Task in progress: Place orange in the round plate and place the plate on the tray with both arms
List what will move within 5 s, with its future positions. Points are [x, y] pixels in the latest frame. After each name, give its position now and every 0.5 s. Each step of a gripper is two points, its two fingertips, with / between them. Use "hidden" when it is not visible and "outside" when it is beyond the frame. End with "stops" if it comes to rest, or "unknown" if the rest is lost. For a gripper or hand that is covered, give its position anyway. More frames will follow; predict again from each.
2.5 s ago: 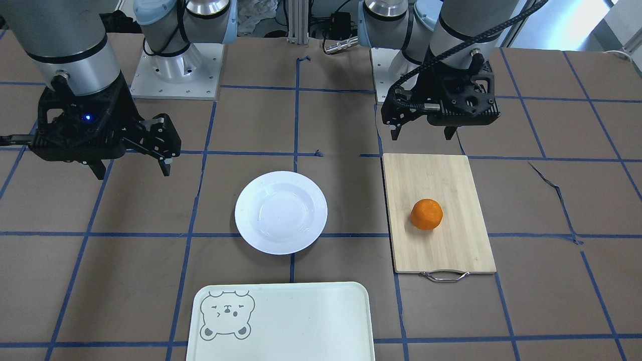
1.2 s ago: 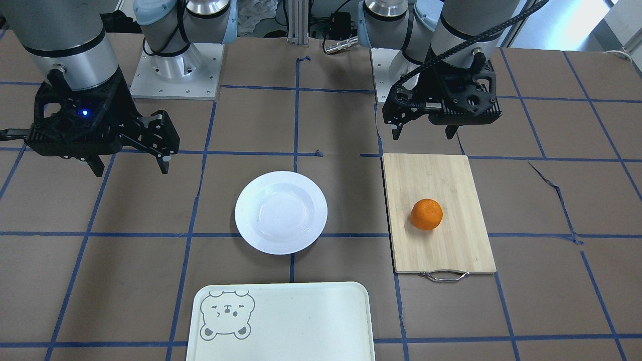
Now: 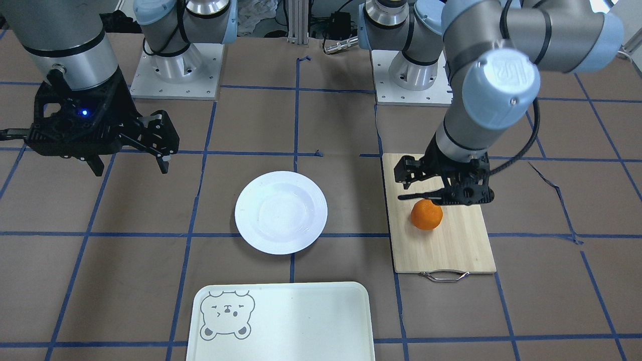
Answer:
orange: [426, 214] [426, 214] [426, 214] [421, 213] [371, 211] [322, 208] [282, 208] [277, 214] stops
robot's left gripper: [450, 179]/[407, 182] [460, 202]/[422, 206] [448, 215]/[413, 217] [439, 217]/[413, 218] [410, 220]/[383, 221] [332, 213]/[305, 219] [295, 204]/[269, 210] [303, 212]/[268, 220] [369, 187]/[327, 191] [426, 129]/[376, 129] [425, 114]/[378, 114]
robot's right gripper: [165, 171]/[105, 173] [165, 171]/[105, 173] [164, 169]/[104, 172] [164, 169]/[104, 171] [165, 168]/[105, 171] [164, 168]/[104, 171] [165, 168]/[105, 170] [163, 168]/[103, 171] [165, 172]/[108, 176] [210, 186]/[168, 190] [241, 207]/[209, 211]

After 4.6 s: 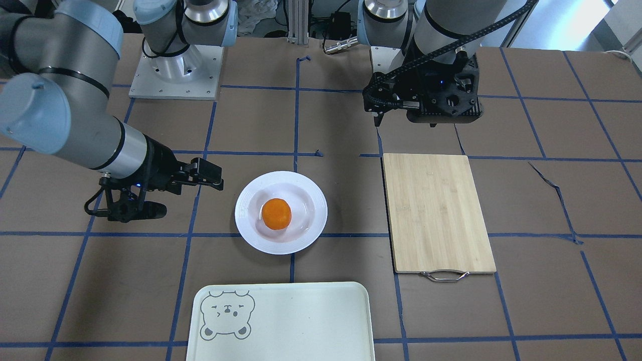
orange: [277, 214] [277, 214] [277, 214] [279, 214] [281, 214] [287, 218] [292, 227] [292, 248] [284, 292] [276, 336] [273, 349]
round white plate: [281, 212] [281, 212] [281, 212] [281, 212] [281, 212] [286, 216] [290, 224] [289, 244] [281, 283] [274, 323] [273, 335]
robot's left gripper: [428, 121]/[379, 122] [425, 117]/[378, 117] [434, 124]/[387, 125] stops
robot's right gripper: [222, 187]/[183, 191] [244, 212]/[212, 215] [258, 215]/[232, 215] [263, 214]/[237, 213] [267, 216]/[247, 215] [264, 216]/[259, 216] [266, 217]/[264, 217] [265, 241]/[263, 241] [253, 317]/[251, 317] [245, 336]/[243, 336] [239, 335]/[229, 332]

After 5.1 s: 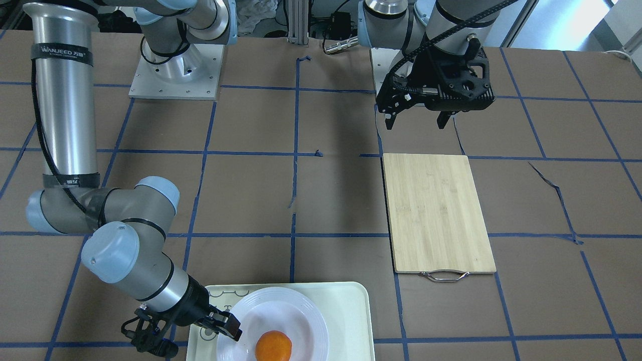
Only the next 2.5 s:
robot's right gripper: [239, 336]/[225, 332] [195, 335]/[160, 324] [155, 270]/[102, 263] [162, 181]/[106, 177] [165, 174]/[108, 173] [163, 173]/[106, 174]

